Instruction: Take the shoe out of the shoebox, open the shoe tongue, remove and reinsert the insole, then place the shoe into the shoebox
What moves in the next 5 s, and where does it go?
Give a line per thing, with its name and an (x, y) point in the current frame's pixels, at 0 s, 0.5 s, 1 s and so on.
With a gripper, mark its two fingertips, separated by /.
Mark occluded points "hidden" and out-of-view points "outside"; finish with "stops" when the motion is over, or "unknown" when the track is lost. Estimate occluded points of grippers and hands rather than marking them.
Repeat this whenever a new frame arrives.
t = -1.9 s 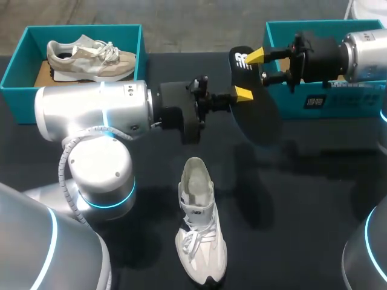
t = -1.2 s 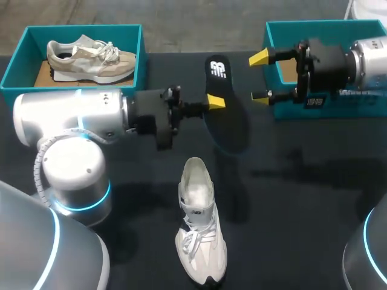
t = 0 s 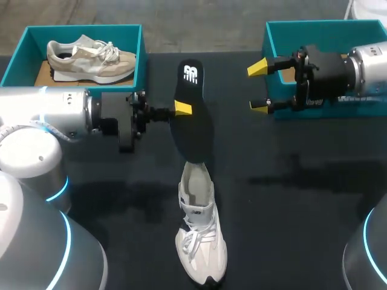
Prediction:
black and blue insole: (192, 112) (183, 115) (173, 109) (174, 100) (178, 92) (182, 93) (186, 99) (187, 108) (187, 113) stops
robot's left gripper: (191, 111)/(190, 113) (183, 111)/(182, 113) (169, 101)/(169, 104) (173, 99)/(172, 101) (176, 93)/(175, 95) (182, 88)/(182, 88) (186, 97)/(185, 97) (185, 96)/(184, 95) (186, 101)/(185, 99) (185, 98)/(184, 97) (188, 99)/(187, 98)
robot's right gripper: (248, 75)/(250, 104) (250, 86)/(251, 116) (252, 90)/(253, 120) stops

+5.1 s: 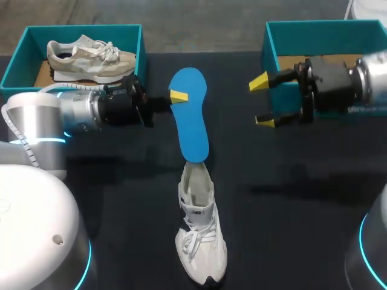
robot's right gripper: (250, 88)/(256, 118) (238, 54)/(258, 85) (204, 28)/(239, 54) (181, 45)/(226, 54) (171, 57)/(217, 54) (173, 57)/(218, 51) (195, 56)/(240, 59) (200, 61)/(239, 73) (215, 66)/(243, 86) (227, 70)/(241, 96) (238, 67)/(239, 98)

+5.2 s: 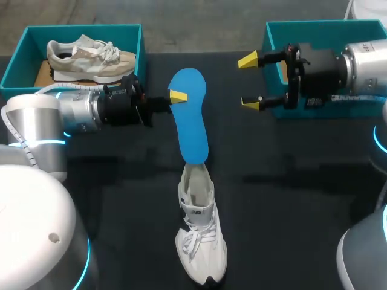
black and blue insole: (190, 114) (190, 110) (183, 89) (176, 73) (176, 71) (178, 78) (181, 90) (183, 93) (186, 90) (189, 88) (191, 87)
robot's left gripper: (187, 99)/(187, 98) (188, 96)/(187, 94) (184, 74)/(183, 73) (173, 75)/(173, 75) (175, 74)/(175, 76) (179, 84)/(179, 86) (181, 90)/(181, 93) (183, 91)/(182, 93) (187, 93)/(187, 95) (187, 86)/(187, 88) (190, 85)/(190, 87)
robot's right gripper: (239, 67)/(241, 99) (240, 63)/(244, 96) (241, 63)/(244, 96) (240, 63)/(244, 96) (240, 63)/(244, 96) (241, 63)/(244, 96) (241, 63)/(244, 96) (240, 63)/(244, 96) (240, 63)/(244, 96) (235, 66)/(239, 98) (217, 75)/(221, 105)

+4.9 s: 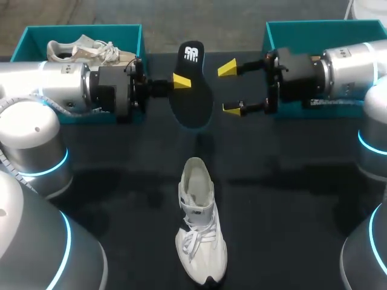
black and blue insole: (191, 87) (192, 88) (195, 86) (196, 85) (196, 85) (198, 85) (199, 86) (200, 87) (201, 89) (204, 92) (207, 92)
robot's left gripper: (190, 85)/(190, 87) (191, 86)/(191, 88) (193, 84)/(193, 86) (194, 83)/(194, 85) (195, 83)/(195, 84) (197, 82)/(197, 84) (198, 83)/(198, 85) (199, 84)/(199, 86) (200, 80)/(199, 91) (180, 85)/(173, 115) (172, 85)/(164, 116)
robot's right gripper: (218, 75)/(223, 106) (208, 74)/(214, 103) (198, 85)/(201, 98) (200, 88)/(202, 101) (201, 90)/(204, 101) (203, 91)/(205, 100) (202, 92)/(204, 100) (203, 95)/(203, 97) (204, 95)/(204, 96) (207, 100)/(207, 101) (209, 101)/(209, 101)

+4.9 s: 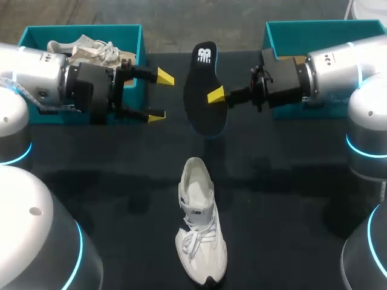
black and blue insole: (206, 91) (211, 95) (220, 100) (217, 99) (214, 101) (212, 103) (211, 105) (207, 111) (203, 116) (202, 120) (197, 126)
robot's left gripper: (173, 83)/(165, 114) (168, 106)/(156, 140) (163, 116)/(149, 151) (164, 119)/(149, 153) (156, 140)/(146, 171) (159, 140)/(148, 169) (159, 141)/(148, 170) (159, 154)/(150, 181) (163, 160)/(156, 186) (165, 163)/(157, 189) (166, 171)/(161, 198)
robot's right gripper: (208, 100)/(209, 101) (215, 107)/(216, 108) (223, 115)/(223, 116) (222, 116)/(222, 116) (218, 119)/(218, 120) (214, 122)/(215, 122) (215, 121)/(215, 122) (210, 130)/(210, 130) (207, 138)/(207, 137) (206, 139)/(206, 139) (201, 146)/(201, 146)

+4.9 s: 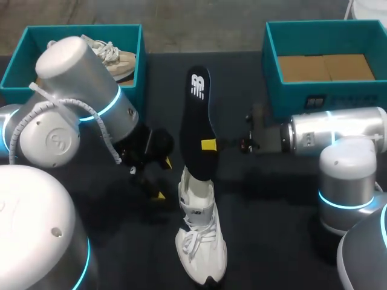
black and blue insole: (198, 125) (197, 128) (199, 132) (203, 134) (205, 140) (206, 144) (204, 139) (202, 133) (201, 127) (198, 128) (196, 129)
robot's right gripper: (202, 145)/(202, 145) (199, 149)/(200, 149) (200, 153)/(201, 152) (205, 155)/(205, 155) (206, 160)/(206, 160) (206, 165)/(207, 165) (205, 168)/(205, 167) (203, 155)/(203, 155) (202, 148)/(203, 148) (202, 151)/(202, 151) (199, 150)/(200, 149)

